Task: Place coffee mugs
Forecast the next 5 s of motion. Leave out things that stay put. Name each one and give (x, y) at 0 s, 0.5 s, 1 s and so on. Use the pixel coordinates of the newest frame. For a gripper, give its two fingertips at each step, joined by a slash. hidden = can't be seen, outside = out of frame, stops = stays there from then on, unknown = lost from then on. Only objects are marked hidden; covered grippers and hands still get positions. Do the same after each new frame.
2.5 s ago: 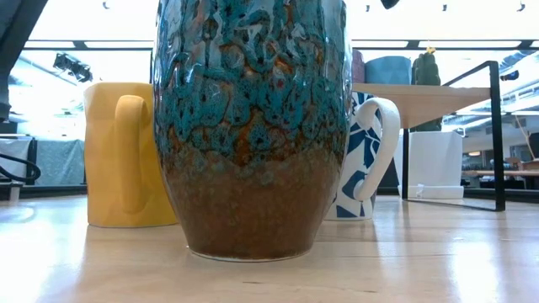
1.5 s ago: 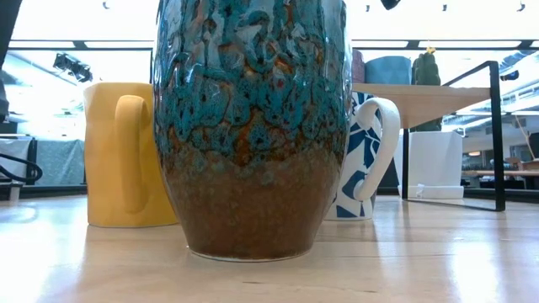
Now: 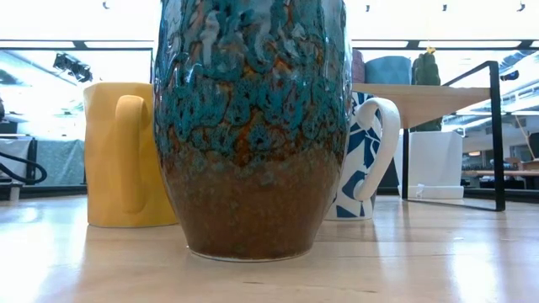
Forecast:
blue and white patterned mug: (347, 156) (347, 156) (347, 156) (347, 156) (347, 156) (347, 156) (349, 156) (355, 155) (381, 151) (435, 95) (414, 28)
left gripper: outside (211, 17)/(192, 5) (182, 56)/(168, 47) (160, 66)/(147, 55) (154, 61)/(140, 49) (151, 66)/(138, 55) (150, 69)/(138, 57) stops
right gripper: outside outside outside outside outside (339, 42)/(349, 59) (347, 79)/(350, 88) (361, 114)/(357, 115) (387, 109)/(383, 110) (447, 49)/(443, 51) outside

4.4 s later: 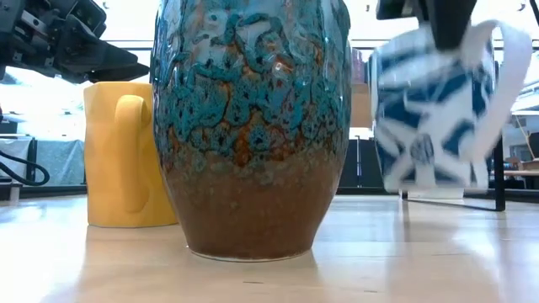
blue and white patterned mug: (440, 111) (414, 32) (413, 12) (410, 26) (412, 35) (416, 41) (419, 46) (425, 50) stops
left gripper: (150, 70)/(137, 58) (150, 70)/(138, 58) (153, 76)/(141, 65) (156, 80)/(145, 70) (158, 81)/(148, 72) (160, 81)/(151, 72) stops
right gripper: (447, 49)/(443, 51) outside outside outside outside outside (429, 17)/(427, 19) (434, 24)/(432, 25) (438, 28)/(435, 29) outside outside

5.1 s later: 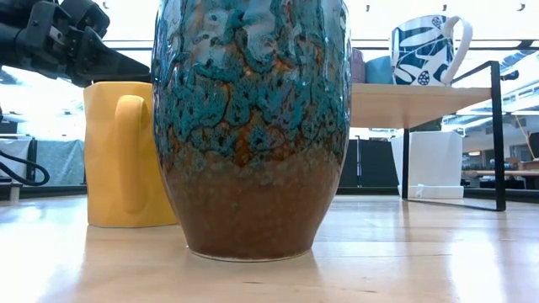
left gripper: (162, 81)/(153, 72) (161, 81)/(152, 72) (146, 55)/(132, 42) outside outside outside outside outside outside outside outside

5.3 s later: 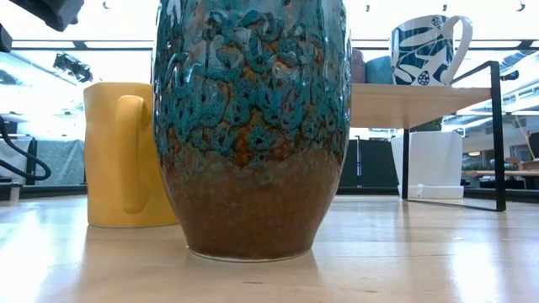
lilac bumpy mug: hidden (27, 73) (72, 0) hidden hidden hidden hidden hidden hidden hidden hidden

